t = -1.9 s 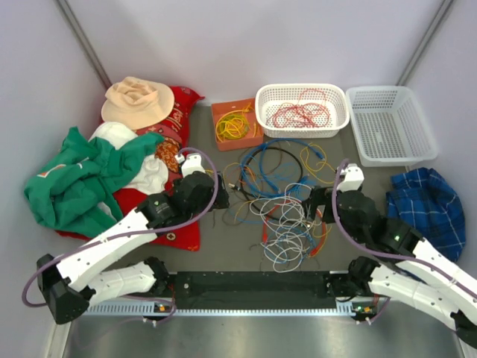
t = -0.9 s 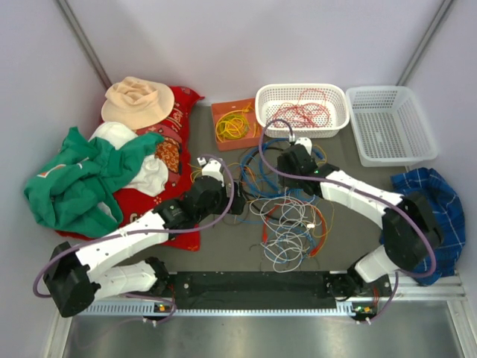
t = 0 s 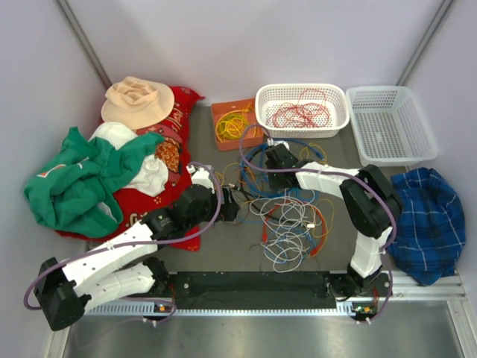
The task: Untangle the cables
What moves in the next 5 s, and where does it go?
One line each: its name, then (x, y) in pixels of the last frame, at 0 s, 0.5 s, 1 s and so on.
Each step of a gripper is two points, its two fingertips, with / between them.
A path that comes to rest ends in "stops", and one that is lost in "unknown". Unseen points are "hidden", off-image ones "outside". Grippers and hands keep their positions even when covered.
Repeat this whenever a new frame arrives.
thick blue cable: (285, 157) (285, 163) (277, 168) (274, 173) (325, 141) (371, 98) (398, 114) (390, 125) (382, 128) stops
robot's left gripper: (215, 206)/(238, 207) (212, 191)/(237, 193) (227, 162)/(249, 161) (246, 159)/(265, 166) (221, 165)/(242, 168) (215, 181)/(234, 185) (212, 188)/(231, 191) (214, 190)/(233, 193) (210, 190)/(230, 190) (208, 195)/(228, 193) (205, 196)/(225, 194)
robot's right gripper: (271, 185)/(274, 185) (270, 175)/(270, 175) (288, 187)/(288, 187) (288, 190)/(288, 190) (334, 132)/(334, 132) (376, 74)/(376, 74) (402, 77)/(402, 77) (371, 89)/(391, 108) (291, 141)/(315, 148) (266, 186)/(289, 182) (267, 178)/(278, 176)

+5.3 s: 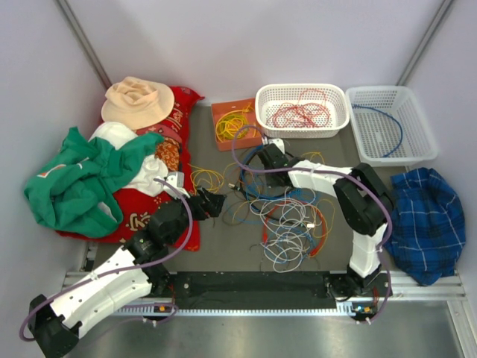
thin blue wire: (277, 176) (280, 172) (283, 170) (279, 157) (282, 156) (289, 155) (273, 162) (263, 162) stops
robot's left gripper: (204, 196)/(224, 194) (206, 189)/(227, 189) (233, 173)/(248, 183) (262, 191)/(273, 213) (274, 196)/(275, 196) (261, 181)/(261, 181) (250, 179)/(250, 179) (268, 156)/(268, 156) (279, 161)/(279, 161) stops
robot's right gripper: (274, 181)/(274, 181) (279, 171)/(279, 171) (297, 177)/(297, 177) (290, 157)/(290, 157) (289, 157)/(289, 157) (320, 148)/(320, 148) (309, 147)/(328, 144) (276, 182)/(290, 176) (265, 176)/(275, 169) (263, 175)/(273, 168) (265, 183)/(279, 175)

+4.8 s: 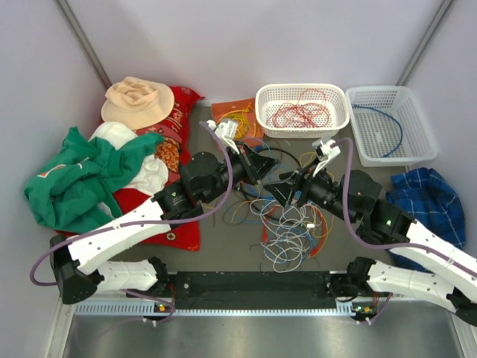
thin blue wire: (264, 160) (269, 161) (331, 124) (359, 116) (369, 127) (376, 143) stops
robot's left gripper: (278, 159)/(278, 159) (284, 162)/(284, 162) (229, 164)/(252, 163) (210, 186)/(233, 183) (210, 197)/(234, 194) (214, 198)/(238, 196) (211, 193)/(236, 189) (213, 199)/(238, 194) (211, 201)/(235, 196) stops
robot's right gripper: (265, 184)/(279, 175) (264, 178)/(266, 177) (328, 121)/(328, 121) (370, 84)/(370, 84) (396, 84)/(396, 84) (368, 94)/(386, 114) (277, 143)/(298, 146) (263, 200)/(277, 196) (263, 196)/(273, 194) (268, 191)/(268, 191) (264, 184)/(273, 182)

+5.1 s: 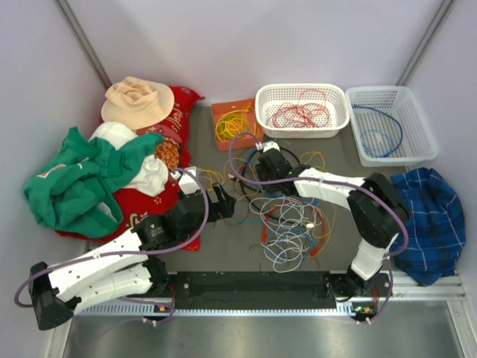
thin blue wire: (273, 177) (273, 177) (273, 177) (273, 177) (273, 177) (276, 169) (288, 143) (328, 136) (363, 129) (383, 135) (380, 138)
robot's left gripper: (210, 203)/(234, 199) (209, 202)/(232, 198) (211, 199)/(235, 196) (211, 202)/(234, 199) (209, 205)/(232, 201) (208, 200)/(232, 198) (219, 168)/(241, 173) (223, 169)/(245, 173) (217, 186)/(237, 187) (213, 195)/(233, 196) (213, 197)/(234, 197)
robot's right gripper: (264, 186)/(273, 183) (268, 185)/(268, 185) (266, 160)/(279, 157) (265, 181)/(281, 179) (265, 183)/(270, 182) (269, 159)/(269, 159) (297, 131)/(297, 131) (321, 117)/(321, 117) (373, 62)/(373, 62) (409, 72)/(409, 72) (377, 76)/(395, 93)

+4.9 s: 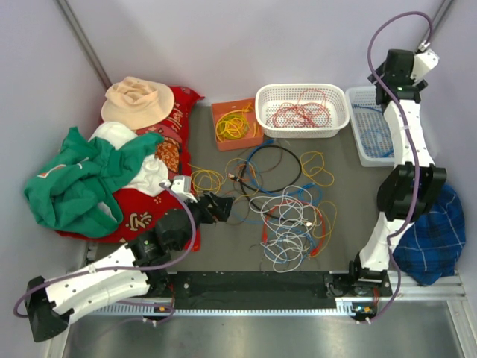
thick blue cable: (269, 173) (269, 173) (269, 173) (269, 173) (270, 176) (286, 168) (309, 151) (369, 132) (389, 103) (377, 122) (377, 122)
robot's left gripper: (212, 197)/(233, 196) (206, 193)/(227, 192) (207, 197)/(228, 194) (207, 199)/(228, 196) (207, 199)/(228, 196) (204, 191)/(226, 190) (208, 180)/(228, 180) (211, 190)/(230, 188) (210, 191)/(231, 190) (208, 195)/(230, 194) (198, 195)/(221, 192)
robot's right gripper: (379, 79)/(396, 95) (311, 94)/(332, 103) (253, 191)/(271, 184) (253, 197)/(269, 190) (260, 196)/(261, 195) (262, 180)/(262, 180) (296, 145)/(296, 145) (371, 102)/(371, 102) (383, 80)/(383, 80) (367, 64)/(383, 83) (264, 164)/(285, 164)

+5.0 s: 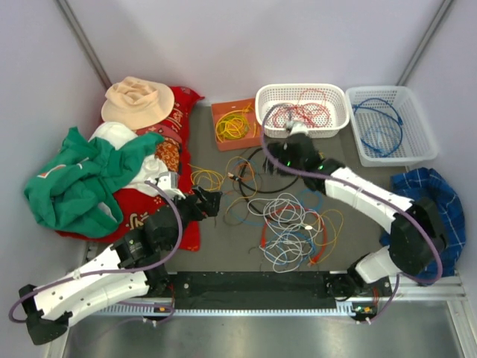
white cable: (286, 231) (286, 231) (286, 231) (286, 231) (286, 231) (282, 231) (272, 231) (286, 236) (290, 233) (292, 231) (294, 230)
thick red cable: (296, 227) (296, 227) (296, 227) (296, 227) (296, 227) (291, 224) (280, 217) (291, 221) stops
robot's left gripper: (198, 195)/(221, 192) (196, 200)/(219, 195) (195, 202)/(217, 197) (196, 203)/(218, 198) (213, 211)/(236, 209) (214, 208)/(235, 206) (211, 211)/(233, 208) (208, 208)/(230, 205) (217, 194)/(237, 193) (245, 204)/(265, 207) (258, 216)/(274, 221)
robot's right gripper: (264, 165)/(285, 164) (246, 223)/(261, 211) (250, 225)/(262, 215) (259, 218)/(266, 213) (266, 223)/(285, 214) (249, 223)/(270, 216) (251, 216)/(253, 216) (273, 224)/(273, 224) (289, 207)/(289, 207) (299, 197)/(299, 197) (304, 198)/(304, 198)

